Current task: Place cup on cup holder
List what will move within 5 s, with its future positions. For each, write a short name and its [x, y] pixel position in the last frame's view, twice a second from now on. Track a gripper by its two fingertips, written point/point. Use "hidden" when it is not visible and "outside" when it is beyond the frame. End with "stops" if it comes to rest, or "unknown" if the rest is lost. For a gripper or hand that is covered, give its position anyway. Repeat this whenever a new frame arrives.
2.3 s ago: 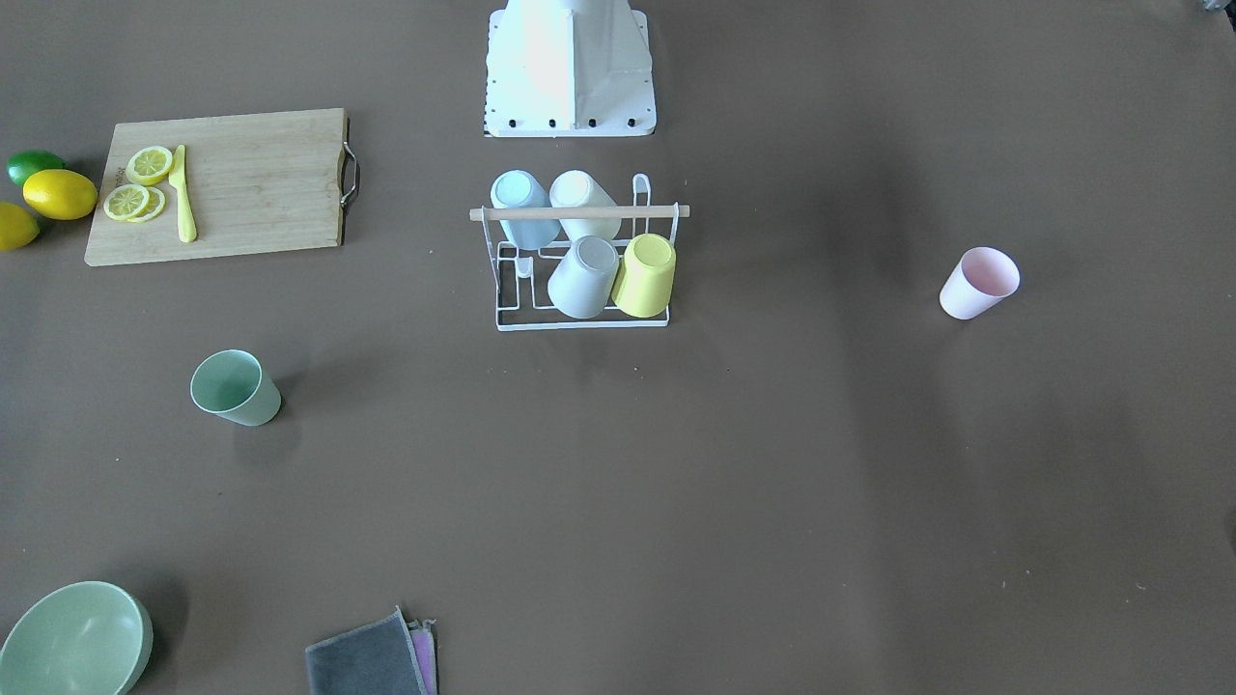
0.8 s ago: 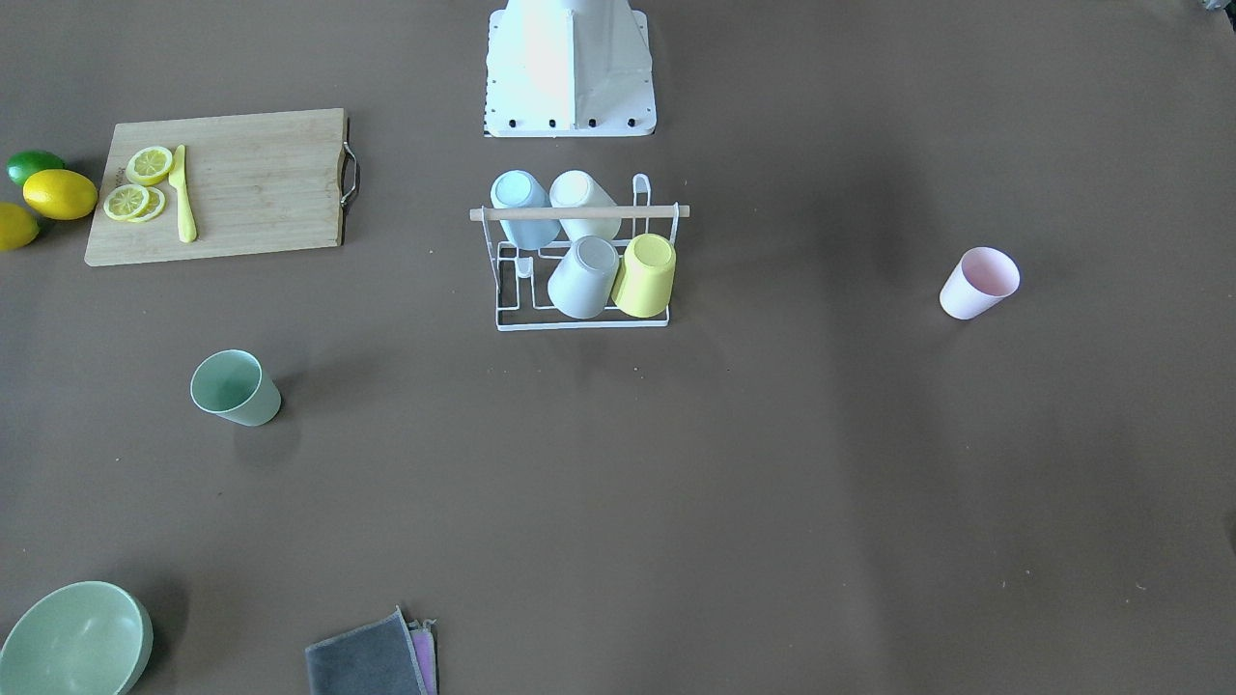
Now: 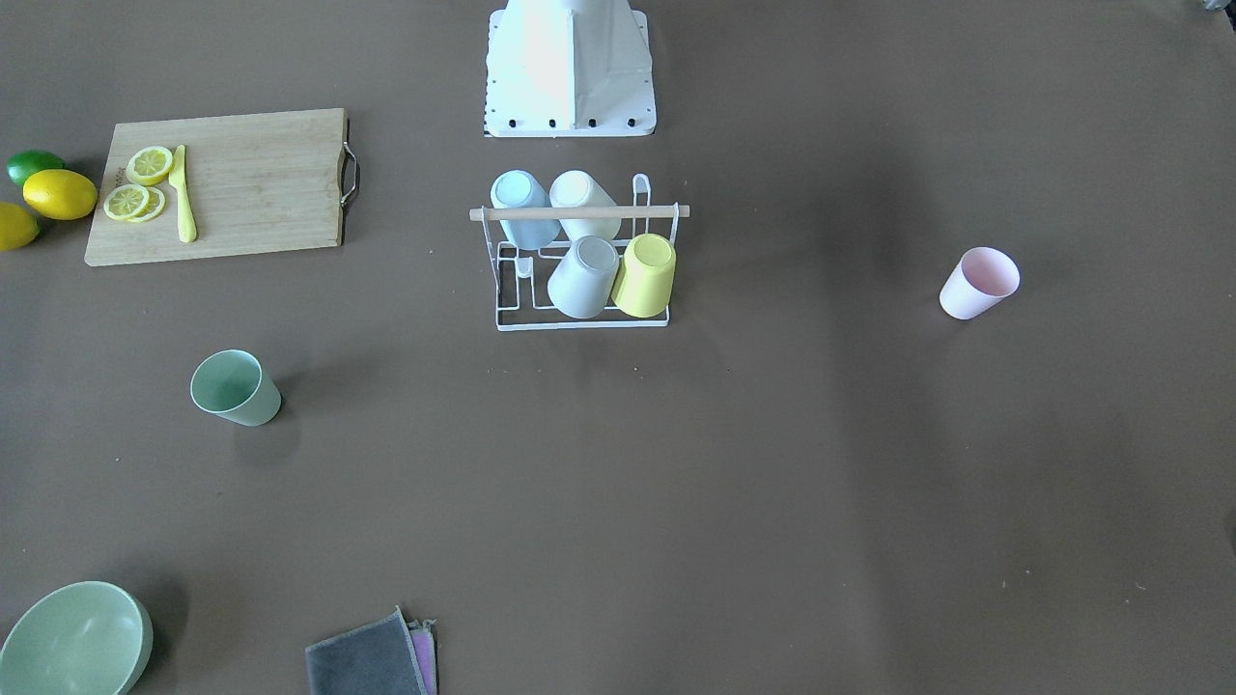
robot's left gripper: outside outside outside outside/[1225, 343] [1228, 358]/[1144, 353] [1064, 344]/[989, 338] [1040, 344]/[969, 328] [1027, 350]/[960, 331] [1012, 342]/[948, 324] [1007, 328]/[944, 311] [1002, 316]/[939, 303]
robot's right gripper: outside outside outside [21, 320]/outside [147, 337]/[56, 379] [236, 384]/[153, 434] [300, 411]/[232, 470] [311, 404]/[260, 467] [295, 384]/[256, 447] [275, 372]/[240, 436] [254, 361]/[219, 424]

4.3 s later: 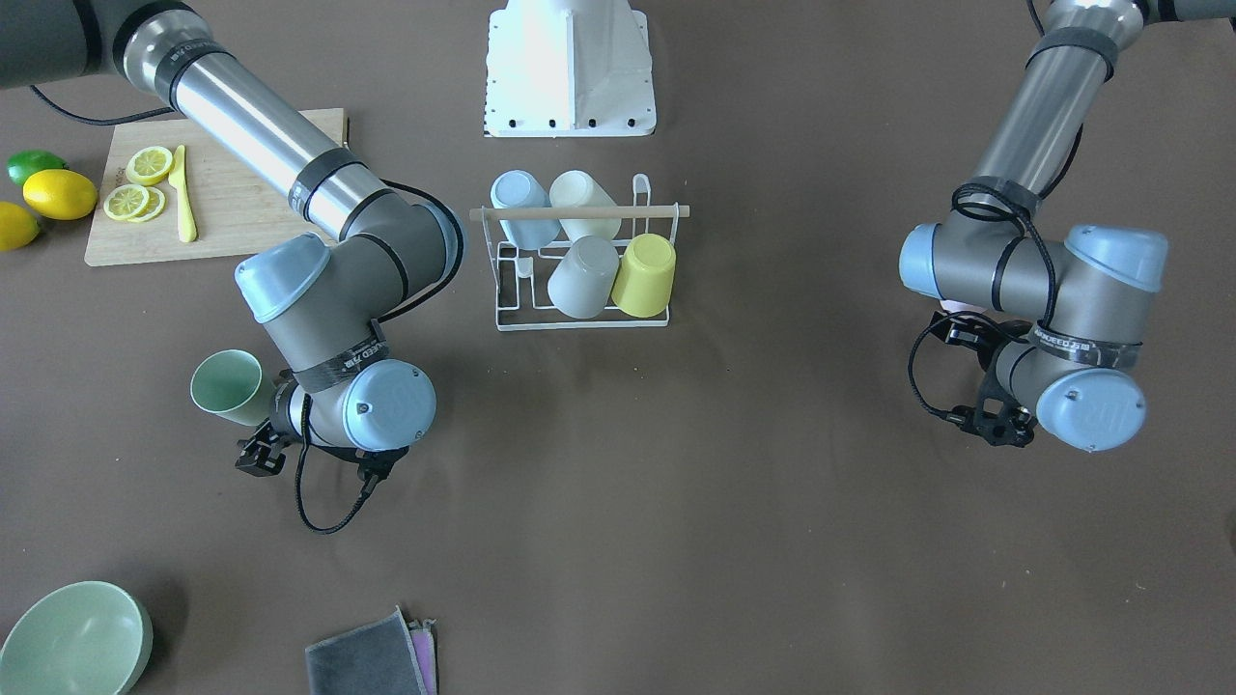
green cup: [236, 388] [222, 381] [209, 375] [184, 369] [126, 349] hidden hidden hidden hidden hidden hidden
pink cup: [979, 284] hidden hidden hidden hidden hidden hidden hidden hidden [1045, 314] [1007, 351]
robot's left gripper: [1009, 332]/[945, 315] [1004, 319]/[941, 305] [1000, 312]/[938, 300] [997, 309]/[935, 297] [996, 306]/[934, 294] [991, 302]/[931, 291] [981, 289]/[937, 282] [989, 281]/[942, 273] [1041, 302]/[990, 290] [1071, 344]/[1016, 325] [1093, 396]/[1033, 367]
robot's right gripper: [281, 376]/[245, 440] [261, 365]/[226, 428] [240, 350]/[207, 413] [228, 346]/[197, 405] [175, 337]/[152, 383] [109, 322]/[84, 372] [66, 296]/[30, 346] [78, 279]/[41, 329] [124, 267]/[100, 319] [149, 262]/[129, 315] [146, 298]/[138, 354]

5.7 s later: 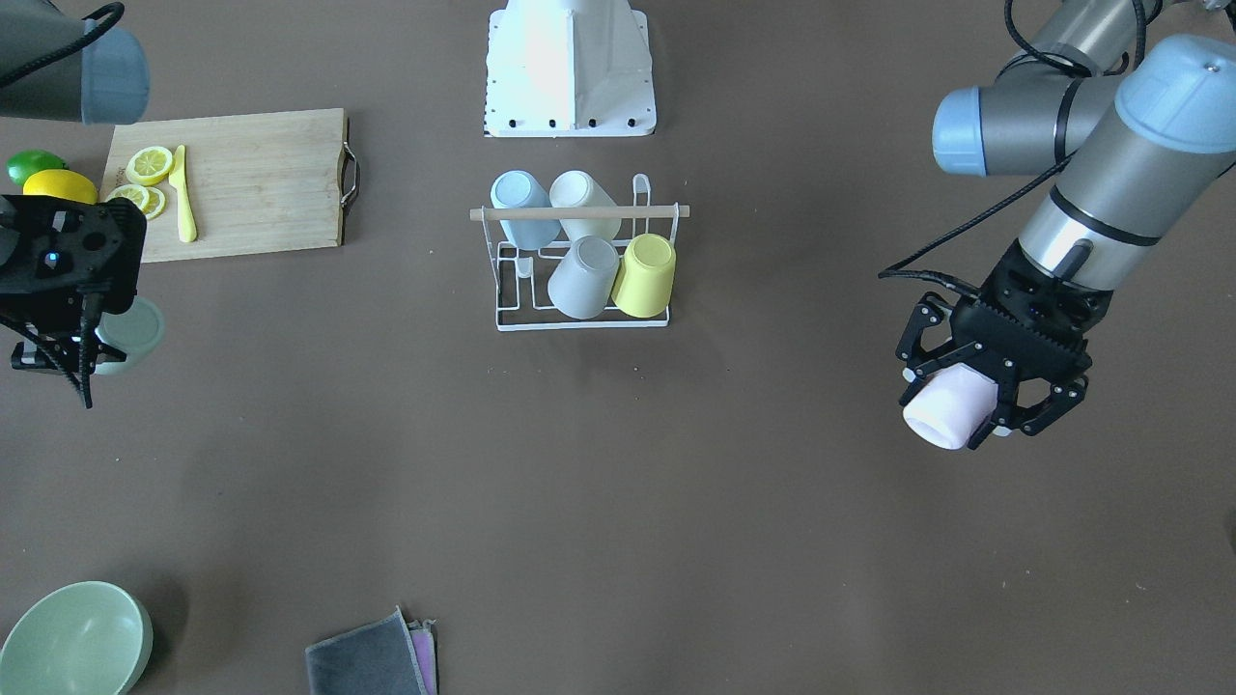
green cup: [120, 334] [146, 326] [175, 317] [229, 300] [368, 278] [463, 263] [518, 251] [534, 238] [531, 241] [527, 246] [523, 254]
pink cup: [952, 404] [879, 329] [807, 254] [749, 161] [700, 113] [673, 118] [656, 141] [640, 148] [642, 155] [644, 160] [646, 167]
robot's left gripper: [975, 444]/[914, 406] [878, 389]/[826, 344] [802, 296]/[765, 243] [747, 189]/[714, 129] [693, 130]/[659, 72] [673, 136]/[639, 88] [657, 161]/[625, 118] [642, 169]/[610, 126] [644, 174]/[612, 132] [645, 179]/[613, 137] [647, 187]/[615, 146]
robot's right gripper: [128, 299]/[120, 356] [123, 292]/[101, 352] [180, 275]/[148, 336] [225, 255]/[184, 317] [373, 239]/[334, 296] [499, 227]/[467, 278] [527, 215]/[499, 262] [547, 204]/[521, 247] [542, 208]/[519, 250] [537, 212]/[514, 253] [535, 214]/[512, 258]

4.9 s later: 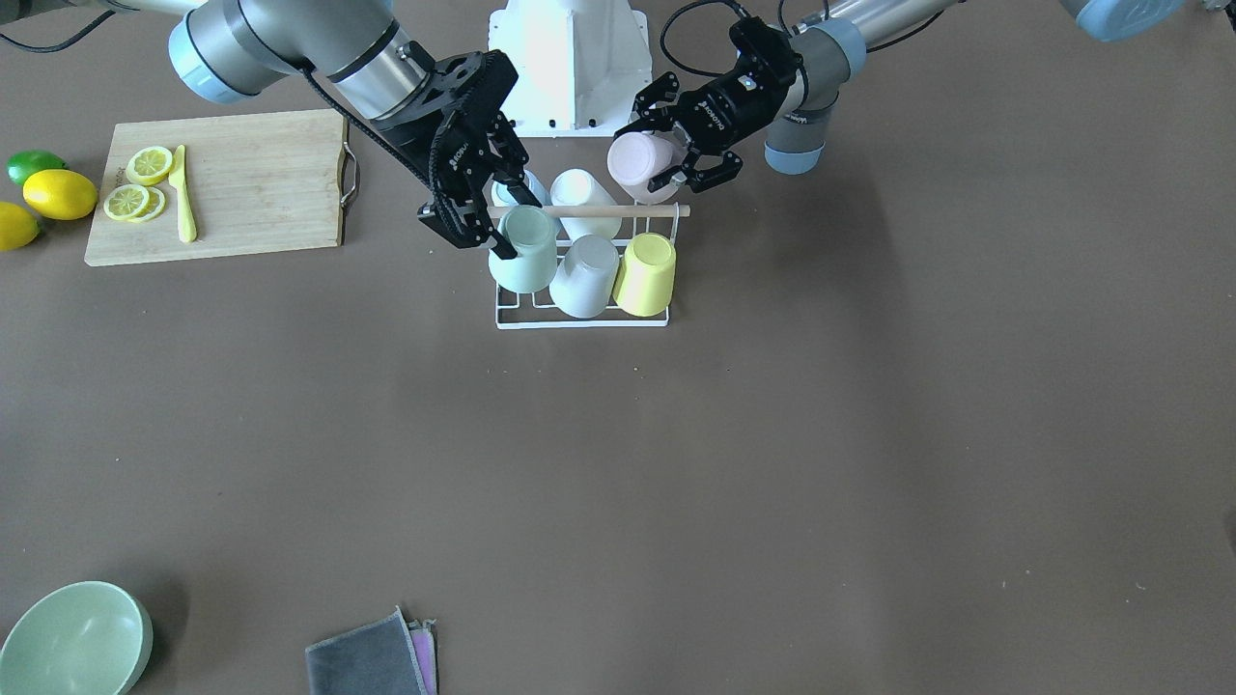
green cup: [523, 249] [520, 272] stops
pink cup: [645, 164] [650, 177] [649, 197] stops
robot's left gripper: [646, 185]/[614, 144] [654, 192]/[622, 152] [674, 198]/[632, 145] [667, 201]/[621, 146] [719, 282]/[665, 219] [986, 397]/[903, 334] [1113, 400]/[1026, 358] [1199, 343]/[1120, 331] outside/[1193, 307] outside outside
robot's right gripper: [535, 215]/[513, 257] [535, 202]/[502, 262] [533, 202]/[500, 263] [519, 197]/[483, 260] [462, 203]/[415, 266] [318, 290]/[243, 345] [125, 332]/[23, 370] outside outside outside outside

